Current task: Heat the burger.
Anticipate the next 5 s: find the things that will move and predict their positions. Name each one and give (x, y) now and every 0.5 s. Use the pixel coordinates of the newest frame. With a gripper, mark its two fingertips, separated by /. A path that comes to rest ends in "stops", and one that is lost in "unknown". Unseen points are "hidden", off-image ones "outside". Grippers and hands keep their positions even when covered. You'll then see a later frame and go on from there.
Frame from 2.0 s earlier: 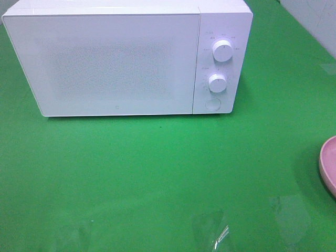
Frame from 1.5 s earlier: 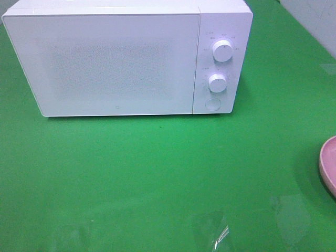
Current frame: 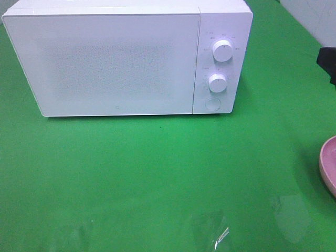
black robot gripper: outside outside (271, 75)/(275, 72) (238, 91)/(242, 89) (233, 105)/(235, 102) (234, 117)/(235, 114) (228, 128)/(228, 125) (226, 140)/(226, 137) (225, 119)/(225, 116) (221, 110)/(221, 107) (216, 106)/(216, 103)

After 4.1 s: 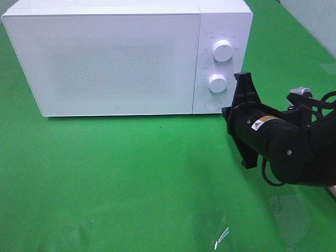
white microwave door: (107, 65) (107, 65) (107, 65) (107, 65) (107, 65) (107, 66) (102, 76) (79, 105) (61, 118) stops
black robot gripper: (225, 113)/(225, 110) (220, 109)/(220, 106) (216, 106)/(216, 103) (215, 106)/(215, 103) (213, 105)/(213, 102) (212, 105)/(212, 102) (211, 105)/(211, 101) (211, 105)/(211, 102) (210, 104)/(210, 101) (210, 102)/(210, 99) (213, 118)/(213, 115)

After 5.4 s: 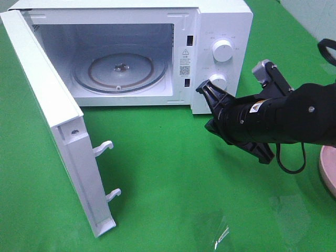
black robot gripper: (208, 127)/(209, 124) (208, 149)/(210, 145) (224, 151)/(227, 149) (229, 153)/(233, 151) (223, 144)/(226, 142) (220, 141)/(223, 139) (227, 134)/(231, 132) (246, 136)/(250, 121) (279, 151)/(286, 104) (304, 148)/(322, 112) (310, 162)/(325, 132)

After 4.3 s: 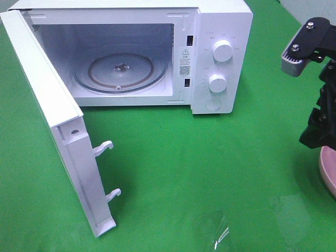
pink plate: (331, 166) (331, 166) (331, 166) (331, 166) (332, 167) (333, 168) (334, 169) hidden hidden hidden (329, 132)
black robot gripper: (302, 142)/(321, 104) (308, 156)/(324, 124) (313, 171)/(327, 143) (318, 186)/(330, 163) (321, 185)/(331, 165) (323, 184)/(333, 168) (326, 184)/(335, 171) (331, 185)/(335, 177) (335, 180)/(335, 174) (335, 163)/(335, 157) (331, 157)/(332, 150)

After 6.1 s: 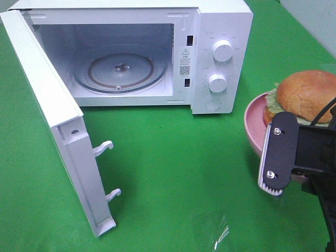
pink plate: (309, 134) (285, 130) (257, 123) (234, 128) (232, 130) (210, 135) (193, 121) (177, 113) (156, 109) (138, 105) (129, 98)
burger with lettuce: (306, 106) (275, 102) (243, 95) (218, 103) (215, 107) (194, 114) (179, 101) (165, 94) (148, 89) (132, 85) (123, 79)
black robot gripper: (307, 178)/(310, 169) (296, 169)/(298, 160) (284, 160)/(285, 152) (274, 163)/(275, 155) (276, 164)/(277, 156) (254, 166)/(255, 159) (230, 149)/(231, 143) (209, 139)/(210, 133) (181, 132)/(182, 126) (158, 126)/(159, 120) (145, 118)/(146, 112)

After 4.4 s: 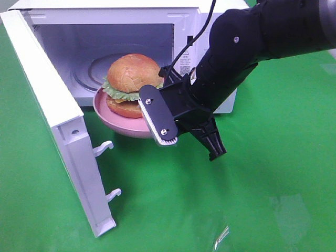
pink plate: (140, 106) (131, 102) (120, 80) (122, 76) (122, 73) stops
burger with lettuce: (133, 85) (125, 83) (113, 61) (116, 58) (117, 55) stops
black robot gripper: (160, 127)/(161, 121) (148, 122)/(149, 116) (134, 103)/(135, 97) (132, 97)/(133, 92) (130, 92)/(131, 87) (126, 88)/(127, 83) (125, 86)/(126, 81) (125, 89)/(128, 75) (132, 91)/(136, 69) (141, 94)/(145, 63) (162, 105)/(166, 64)

